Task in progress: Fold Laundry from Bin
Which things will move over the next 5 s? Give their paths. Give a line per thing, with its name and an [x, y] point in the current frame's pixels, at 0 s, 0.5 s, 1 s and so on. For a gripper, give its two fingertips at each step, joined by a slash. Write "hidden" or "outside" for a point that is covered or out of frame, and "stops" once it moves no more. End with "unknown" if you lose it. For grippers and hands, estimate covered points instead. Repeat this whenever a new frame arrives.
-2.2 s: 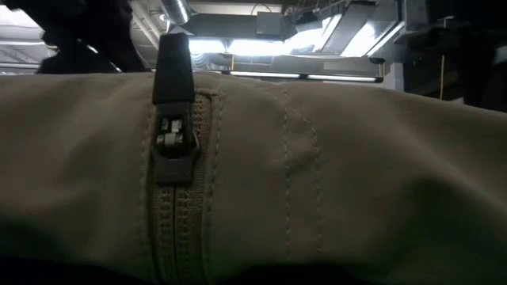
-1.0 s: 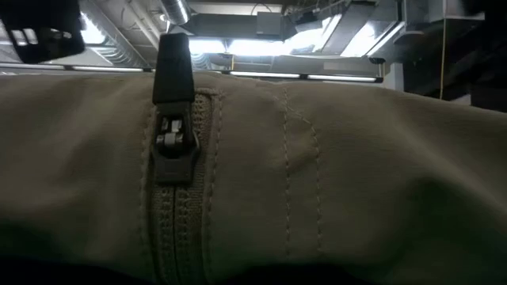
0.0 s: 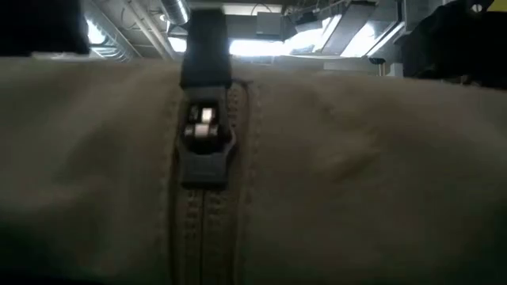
khaki zippered pants: [261, 173] [256, 151] [253, 142] stops

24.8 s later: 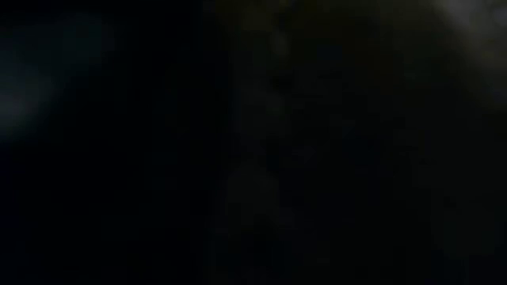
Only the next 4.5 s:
khaki zippered pants: [253, 142] [253, 142] [253, 142] [253, 142] [253, 142] [253, 142] [253, 127] [253, 105] [256, 118] [268, 136]
left gripper: outside outside outside outside outside outside outside outside [107, 45]/[115, 42] [136, 74]/[143, 70]
right gripper: outside outside outside outside outside outside outside outside [388, 41]/[396, 44] [398, 77]/[407, 78]

